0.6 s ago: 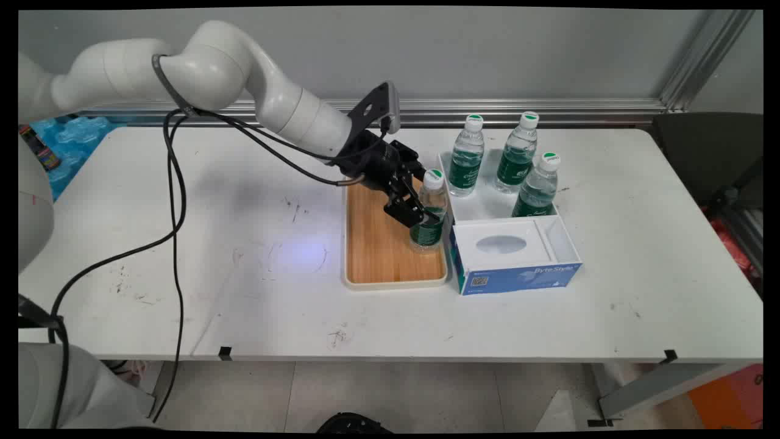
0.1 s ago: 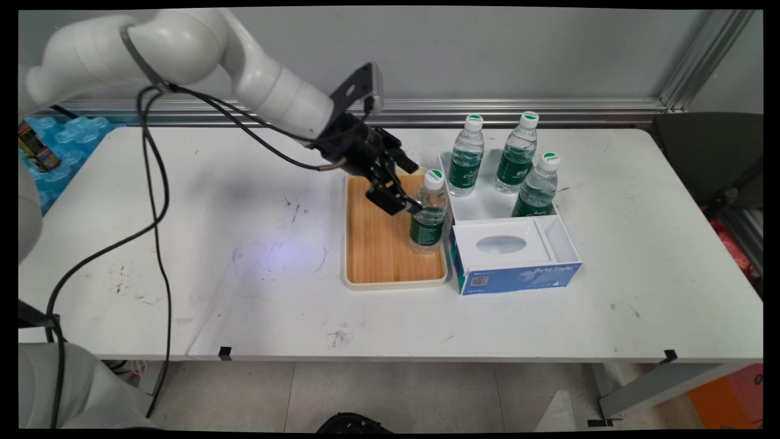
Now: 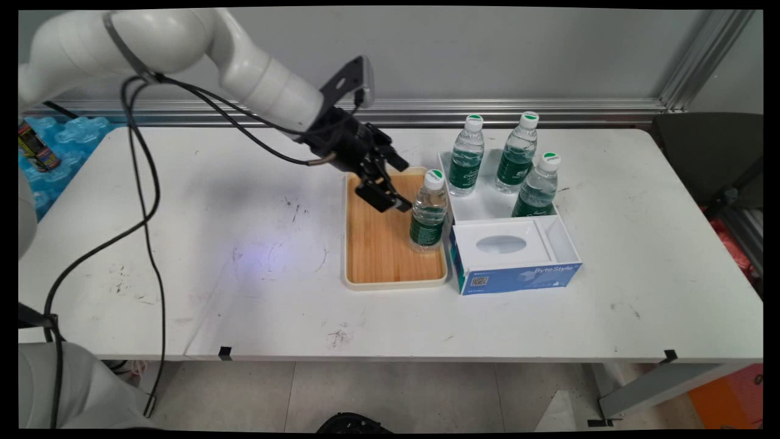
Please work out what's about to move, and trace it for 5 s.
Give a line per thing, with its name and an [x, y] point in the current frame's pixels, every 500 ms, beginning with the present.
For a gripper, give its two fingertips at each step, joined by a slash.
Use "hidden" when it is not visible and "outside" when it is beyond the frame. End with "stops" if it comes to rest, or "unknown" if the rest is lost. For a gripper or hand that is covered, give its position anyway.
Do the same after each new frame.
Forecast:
water bottle with green label: [466, 157] [466, 157] [466, 157] [466, 157] [466, 157] [466, 157] [466, 157] [468, 157] [471, 155] [469, 137] [446, 119]
black robot gripper: [409, 206]/[408, 166] [407, 183]/[404, 144] [404, 159]/[399, 121] [425, 141]/[418, 103] [453, 143]/[444, 108] [469, 148]/[460, 114] [479, 153]/[471, 125] [484, 152]/[477, 133] [487, 149]/[480, 132] [486, 131]/[479, 113] [462, 112]/[457, 93]

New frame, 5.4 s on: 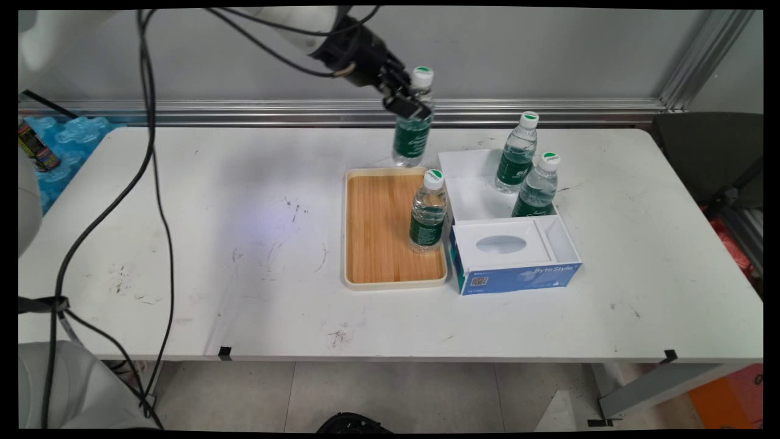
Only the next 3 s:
water bottle with green label: [413, 119] [373, 152] [363, 178] [364, 198] [373, 210] [378, 216] [379, 218]
black robot gripper: [429, 113]/[427, 95] [388, 148]/[387, 127] [376, 175]/[376, 154] [377, 196]/[378, 175] [385, 207]/[387, 187] [390, 214]/[391, 190] [391, 218]/[392, 190]

